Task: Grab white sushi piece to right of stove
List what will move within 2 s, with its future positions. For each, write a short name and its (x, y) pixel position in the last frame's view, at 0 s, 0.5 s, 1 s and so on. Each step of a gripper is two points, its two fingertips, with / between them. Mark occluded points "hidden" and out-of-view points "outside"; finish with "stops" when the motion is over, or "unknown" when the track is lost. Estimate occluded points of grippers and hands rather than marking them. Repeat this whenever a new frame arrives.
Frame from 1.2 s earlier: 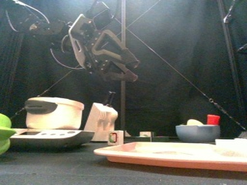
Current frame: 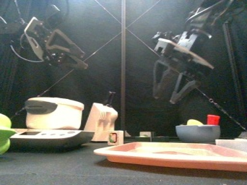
left gripper: (84, 55)/(87, 67) (74, 50)/(78, 63) (73, 53)/(77, 66) (73, 54)/(76, 67) (72, 55)/(76, 68)
right gripper: (156, 97)/(172, 103) (122, 110)/(136, 116) (113, 124)/(126, 127) (111, 132)/(126, 133) (110, 135)/(125, 136)

